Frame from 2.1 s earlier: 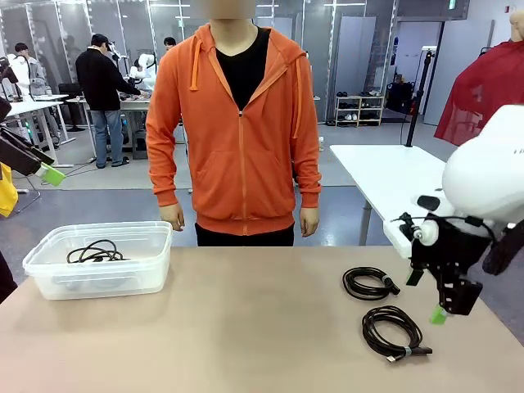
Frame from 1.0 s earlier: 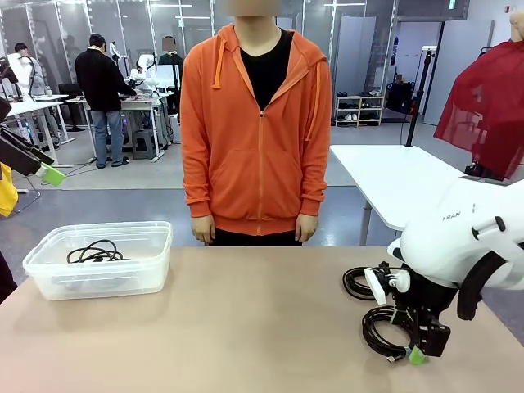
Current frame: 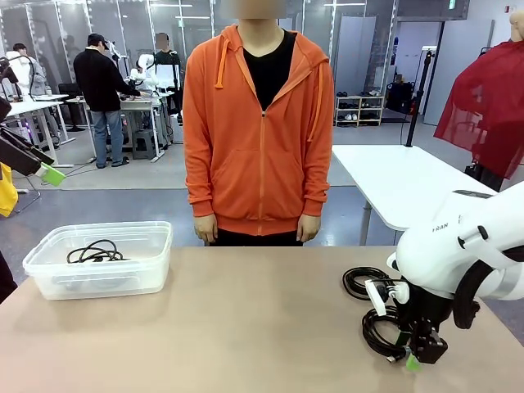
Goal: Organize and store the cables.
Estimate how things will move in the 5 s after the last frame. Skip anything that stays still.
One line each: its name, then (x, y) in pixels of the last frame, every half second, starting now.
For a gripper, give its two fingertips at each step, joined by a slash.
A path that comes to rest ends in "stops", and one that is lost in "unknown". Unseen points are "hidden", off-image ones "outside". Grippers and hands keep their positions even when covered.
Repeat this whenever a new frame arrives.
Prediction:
coiled black cable: (394, 333) (399, 333) (377, 313) (355, 292) (327, 279) (269, 294) (257, 312) (257, 322) (258, 327) stops
robot's left gripper: (59, 181)/(51, 165) (59, 181)/(51, 165) (59, 181)/(51, 165) (59, 181)/(51, 165) (59, 181)/(51, 165) (59, 181)/(51, 165) (59, 181)/(51, 165) (59, 181)/(51, 165) (59, 181)/(51, 165) (59, 181)/(51, 165) (84, 193)/(85, 170)
robot's right gripper: (404, 358)/(407, 364) (404, 357)/(407, 364) (406, 334)/(408, 340) (389, 304)/(391, 309) (322, 297)/(323, 301) (258, 308)/(256, 314) (247, 337)/(246, 342) (252, 333)/(249, 347) (256, 319)/(249, 349) (259, 307)/(251, 337) (285, 275)/(278, 304)

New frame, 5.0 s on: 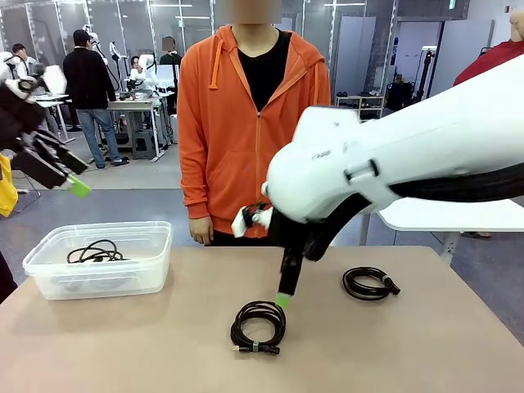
robot's left gripper: (84, 193)/(85, 170) (133, 213)/(148, 184) (171, 245)/(192, 215) (211, 270)/(228, 243) (233, 282)/(246, 258) (231, 284)/(244, 260) (229, 297)/(240, 268) (239, 299)/(247, 269) (244, 302)/(250, 270) (259, 323)/(263, 291) (260, 345)/(264, 312)
robot's right gripper: (285, 275)/(278, 304) (349, 235)/(339, 257) (420, 220)/(414, 239) (477, 205)/(473, 225) (478, 214)/(477, 233) stops

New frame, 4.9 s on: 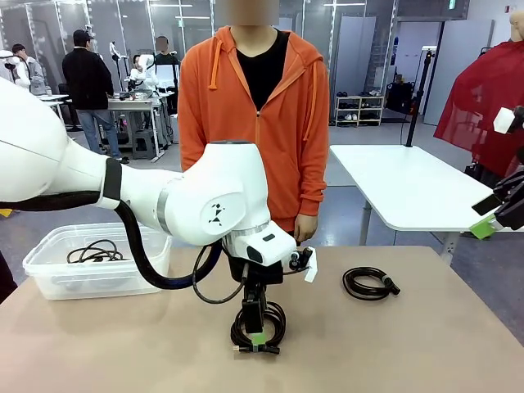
coiled black cable: (258, 327) (258, 327) (258, 327) (258, 327) (258, 327) (257, 318) (256, 305) (247, 279) (237, 256) (216, 247) (192, 236)
robot's left gripper: (262, 342)/(265, 309) (259, 357)/(262, 323) (256, 362)/(257, 327) (255, 366)/(257, 334) (257, 355)/(258, 349) (257, 355)/(257, 349) (258, 346)/(258, 341) (245, 294)/(246, 289) (229, 274)/(231, 270) (232, 277)/(233, 273) (210, 262)/(213, 259)

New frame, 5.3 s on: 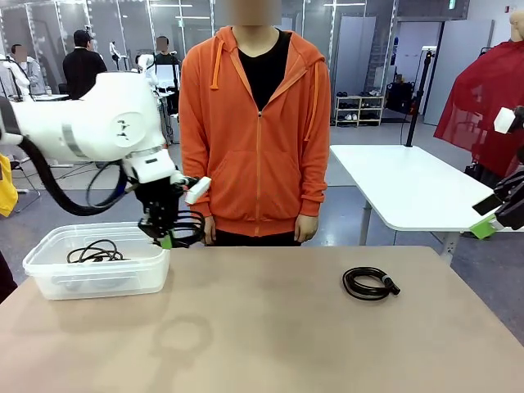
coiled black cable: (178, 229) (158, 233) (139, 237) (133, 242) (133, 253) (134, 256) stops
robot's left gripper: (172, 248)/(175, 245) (140, 240)/(144, 236) (126, 252)/(130, 248) (125, 258)/(127, 254) (125, 259)/(130, 251) (121, 256)/(129, 242) (119, 254)/(128, 236) (118, 252)/(127, 231) stops

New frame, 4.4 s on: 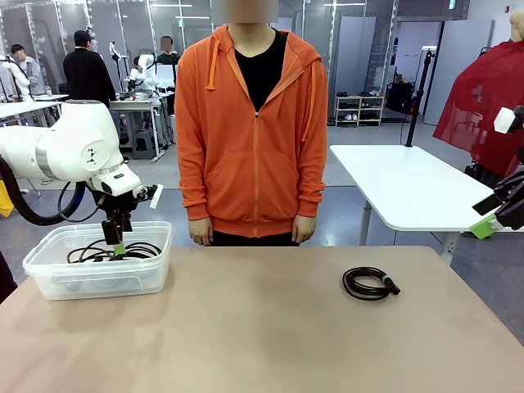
robot's left gripper: (120, 252)/(128, 231) (120, 252)/(128, 231) (120, 252)/(128, 231) (118, 243)/(126, 223) (93, 205)/(102, 187) (74, 172)/(73, 156) (69, 169)/(58, 153) (71, 176)/(58, 159) (75, 176)/(62, 158) (80, 166)/(68, 148) (85, 166)/(75, 148)
robot's right gripper: (477, 213)/(476, 233) (477, 213)/(476, 233) (477, 213)/(476, 233) (477, 212)/(476, 232) (470, 210)/(465, 230) (456, 210)/(440, 220) (440, 214)/(415, 219) (435, 210)/(408, 216) (435, 215)/(407, 220) (421, 237)/(391, 238) (417, 252)/(386, 254)

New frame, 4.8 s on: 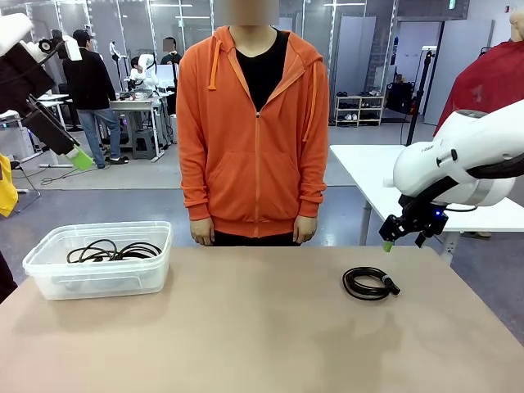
coiled black cable: (369, 283) (369, 283) (369, 283) (369, 283) (369, 283) (370, 283) (369, 275) (365, 263) (361, 251) (326, 261) (282, 278)
robot's right gripper: (418, 245)/(387, 247) (412, 262)/(382, 265) (404, 274)/(375, 277) (402, 276)/(374, 279) (390, 280)/(383, 281) (388, 281)/(387, 281) (390, 279)/(387, 279) (399, 253)/(393, 253) (386, 252)/(380, 252) (348, 263)/(342, 263) (304, 281)/(298, 280)

